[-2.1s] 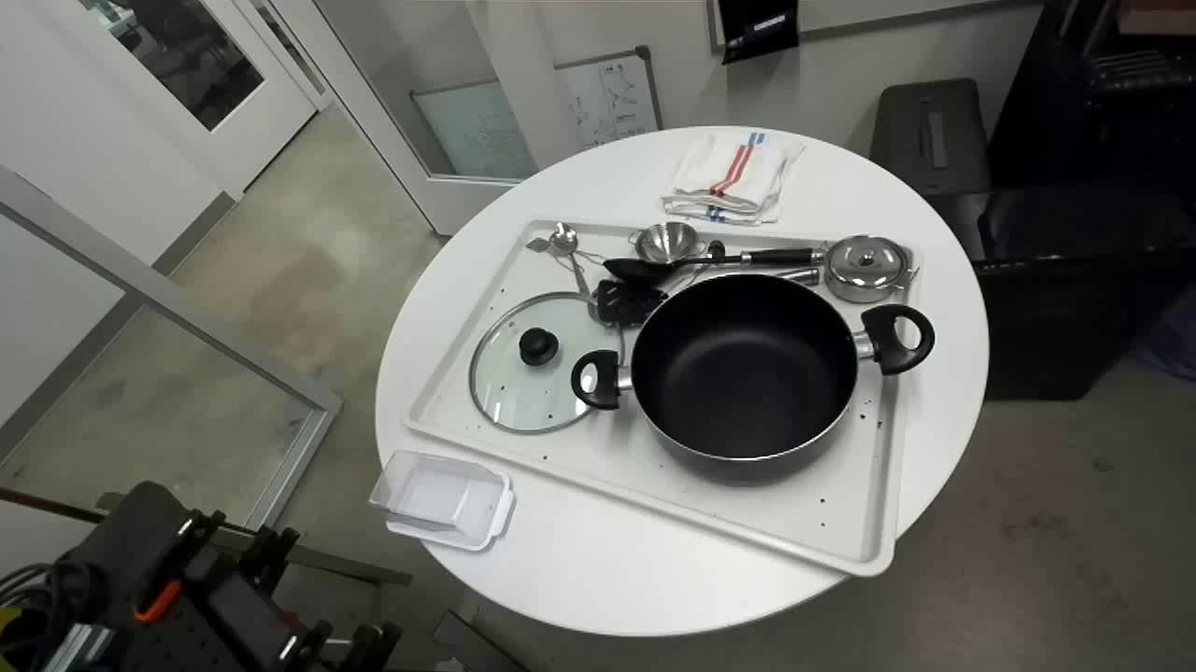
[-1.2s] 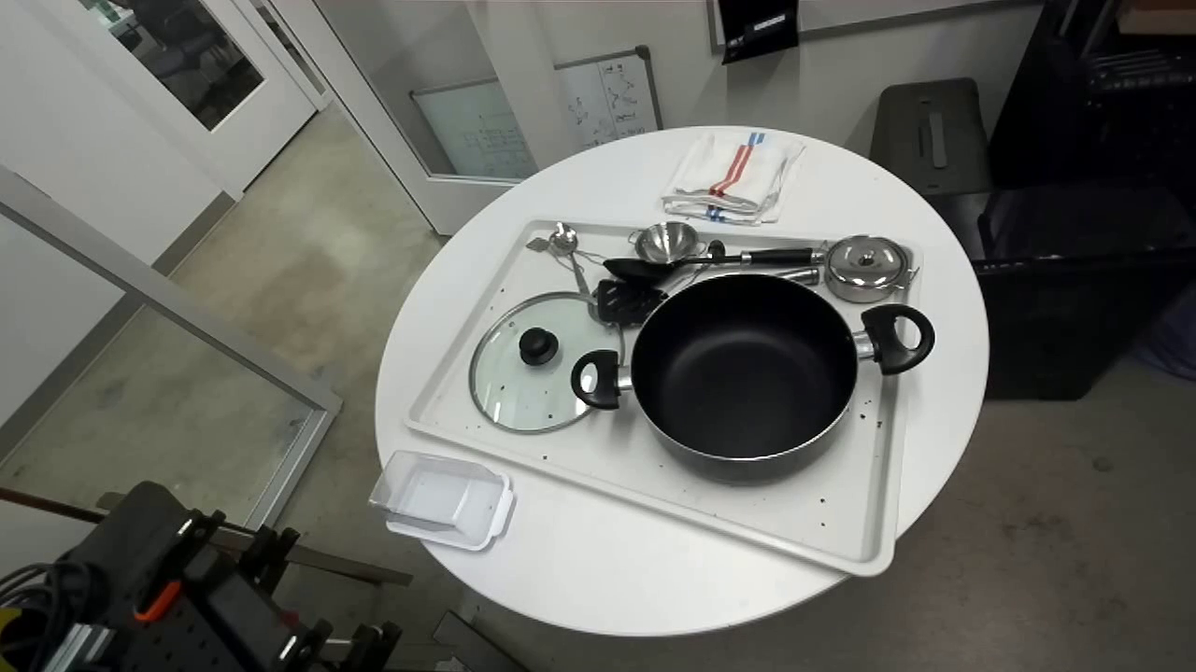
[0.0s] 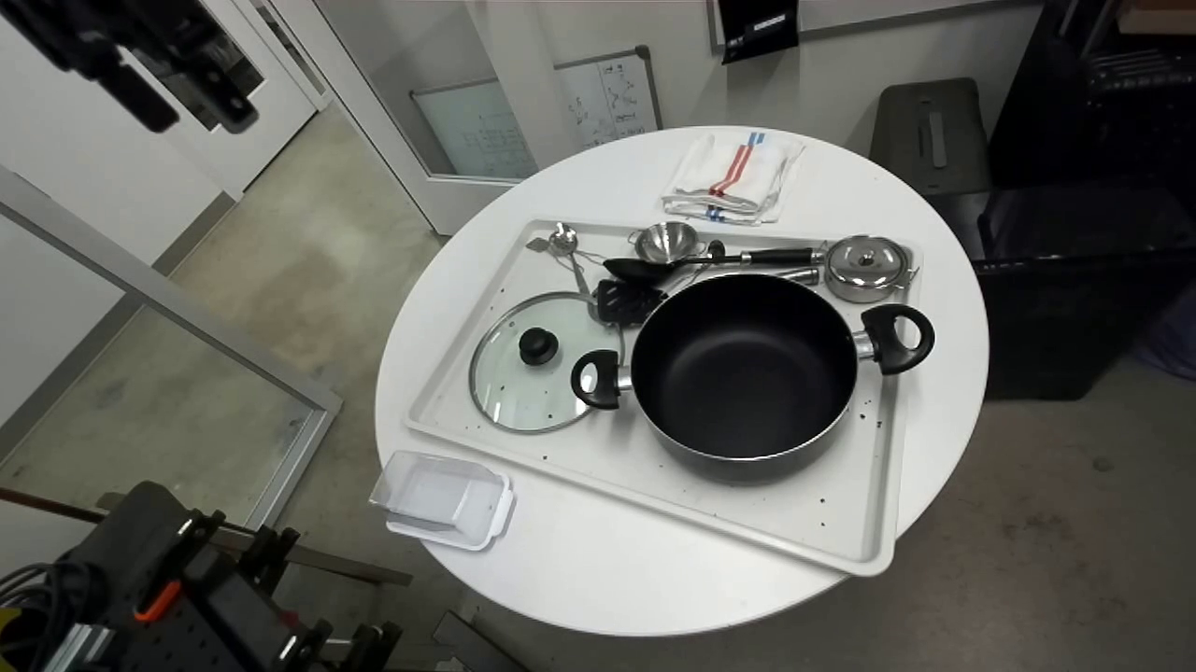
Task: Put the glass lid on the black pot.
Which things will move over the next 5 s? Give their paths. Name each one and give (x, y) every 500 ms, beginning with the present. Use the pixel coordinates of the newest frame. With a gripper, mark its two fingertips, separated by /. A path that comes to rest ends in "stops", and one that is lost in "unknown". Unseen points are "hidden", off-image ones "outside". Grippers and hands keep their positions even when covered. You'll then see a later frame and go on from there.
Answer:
gripper: (252, 122)/(179, 124) (401, 169)/(331, 168) (477, 211)/(413, 207) (518, 247)/(458, 242) (552, 281)/(495, 277) (562, 298)/(508, 295) (555, 309)/(501, 306) (551, 331)/(499, 327) (557, 347)/(509, 343) (555, 352)/(521, 349) (552, 348)/(527, 346)

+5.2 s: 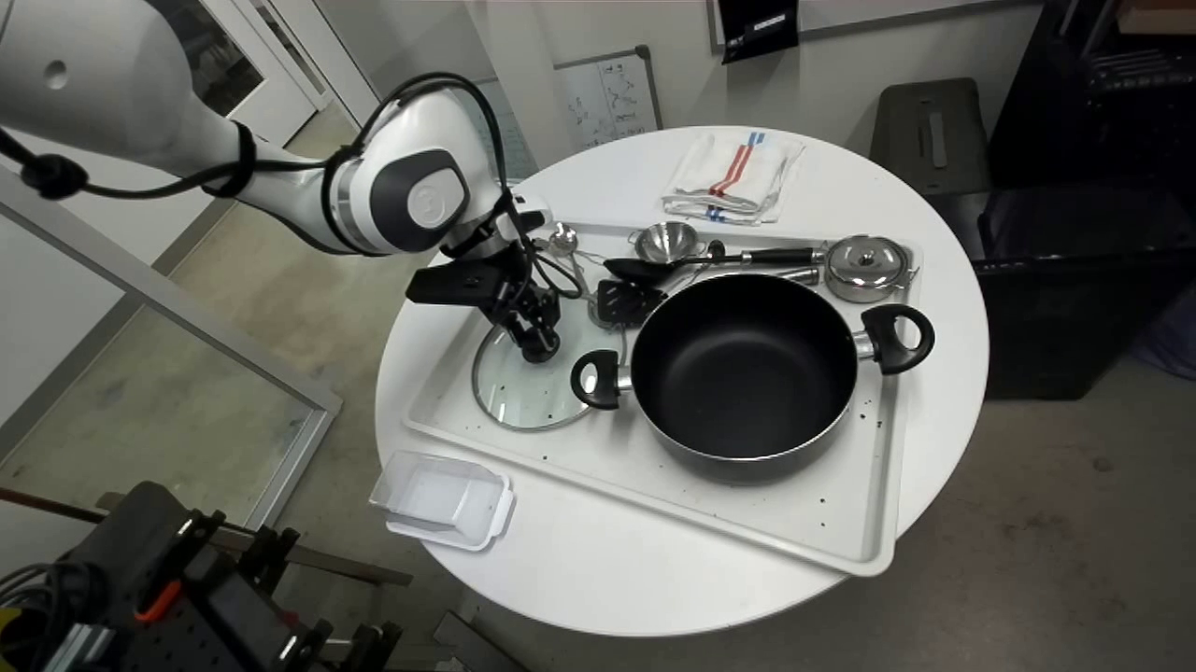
glass lid with black knob: (548, 360) (526, 365) (508, 355) (522, 354) (536, 353) (556, 353) (601, 351) (646, 350) (688, 351) (725, 361) (745, 367)
gripper: (551, 348)/(526, 345) (527, 352)/(502, 350) (510, 341)/(484, 341) (507, 323)/(479, 322) (521, 322)/(493, 318) (561, 345)/(530, 331) (614, 356)/(582, 334) (656, 346)/(625, 322) (691, 336)/(664, 312) (725, 352)/(700, 326) (750, 363)/(725, 336)

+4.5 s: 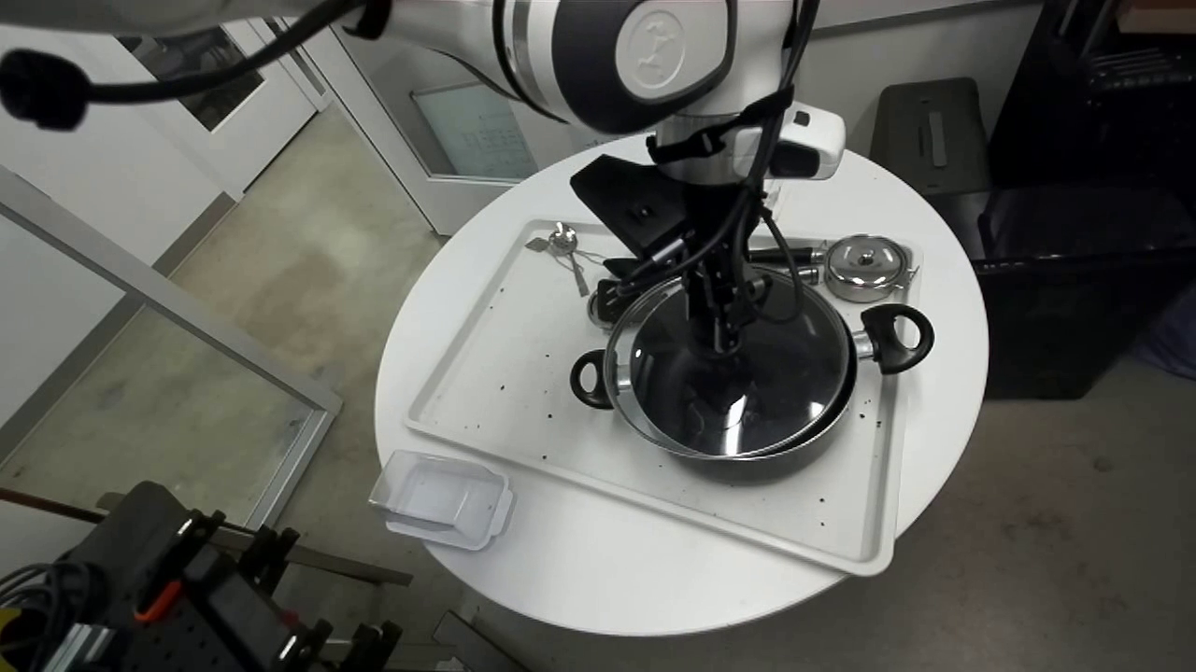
glass lid with black knob: (727, 362) (745, 367) (748, 364) (751, 362) (750, 360) (748, 360) (746, 360) (744, 360) (740, 357) (731, 354) (725, 358)
gripper: (727, 353)/(702, 328) (751, 363)/(727, 336) (757, 358)/(732, 332) (751, 357)/(727, 332) (751, 358)/(727, 332) (749, 358)/(725, 331) (748, 357)/(724, 329) (747, 357)/(723, 329) (746, 355)/(721, 327) (735, 341)/(711, 314) (730, 357)/(706, 329)

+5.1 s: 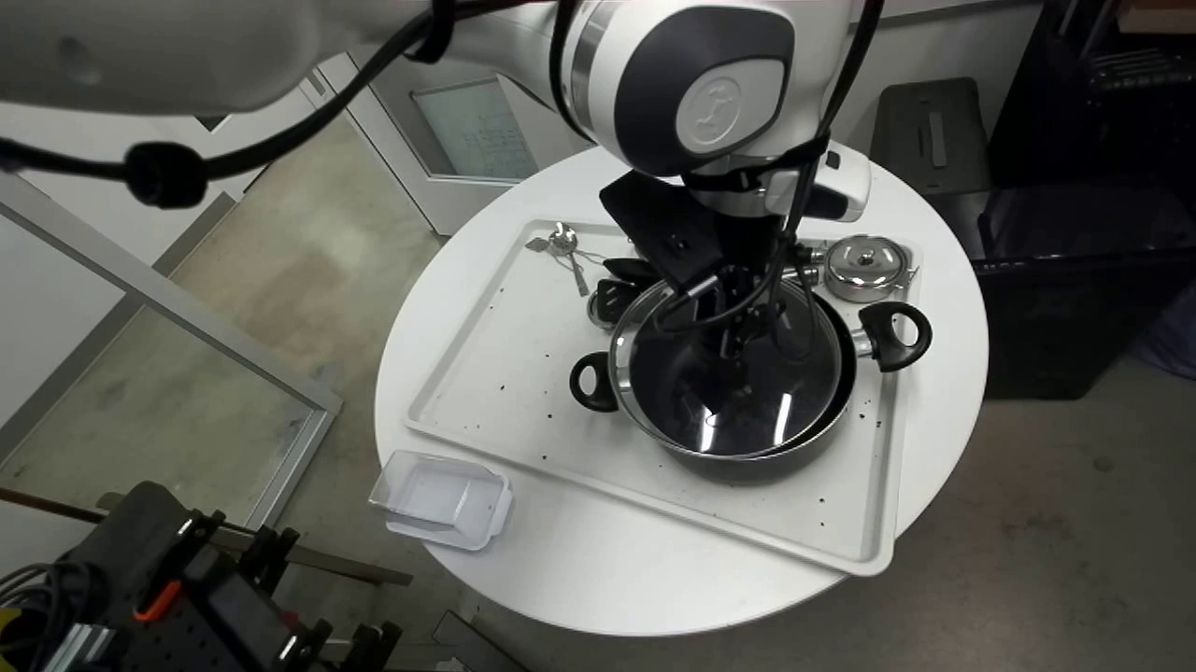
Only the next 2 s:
gripper: (731, 360)/(707, 332) (735, 361)/(711, 332) (742, 367)/(718, 337) (747, 374)/(723, 343) (755, 373)/(719, 327)

